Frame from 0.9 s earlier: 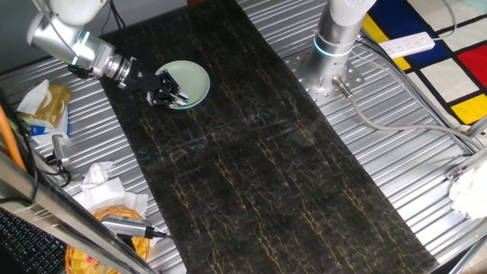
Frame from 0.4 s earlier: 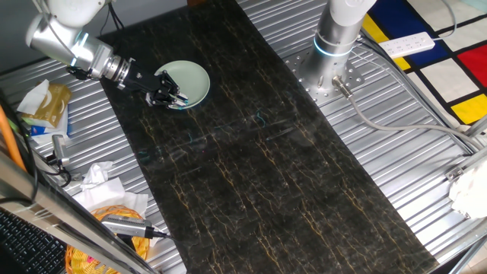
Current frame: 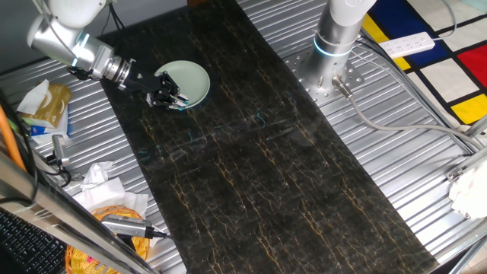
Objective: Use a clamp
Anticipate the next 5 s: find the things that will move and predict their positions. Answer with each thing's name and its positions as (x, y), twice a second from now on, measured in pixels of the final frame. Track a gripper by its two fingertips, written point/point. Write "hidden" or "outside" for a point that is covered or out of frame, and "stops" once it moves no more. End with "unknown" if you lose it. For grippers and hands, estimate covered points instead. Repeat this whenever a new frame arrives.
gripper: (187, 103)/(186, 106) (187, 104)/(186, 107) (187, 104)/(186, 107) (187, 105)/(186, 108) (187, 104)/(186, 108) (187, 105)/(186, 108) (187, 105)/(186, 108) (187, 105)/(186, 108) (187, 104)/(186, 109) (188, 101)/(185, 111) (188, 93)/(180, 114)

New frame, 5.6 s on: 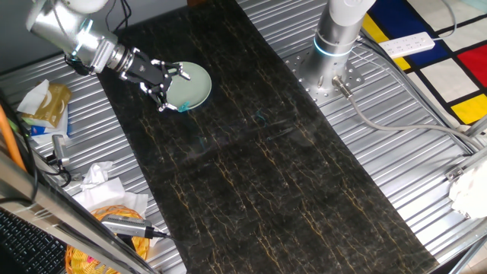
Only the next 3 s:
gripper: (189, 80)/(177, 108) (192, 67)/(176, 94) (198, 58)/(174, 77) (202, 60)/(176, 64) (195, 63)/(185, 60) (190, 62)/(189, 61) (188, 62)/(188, 62)

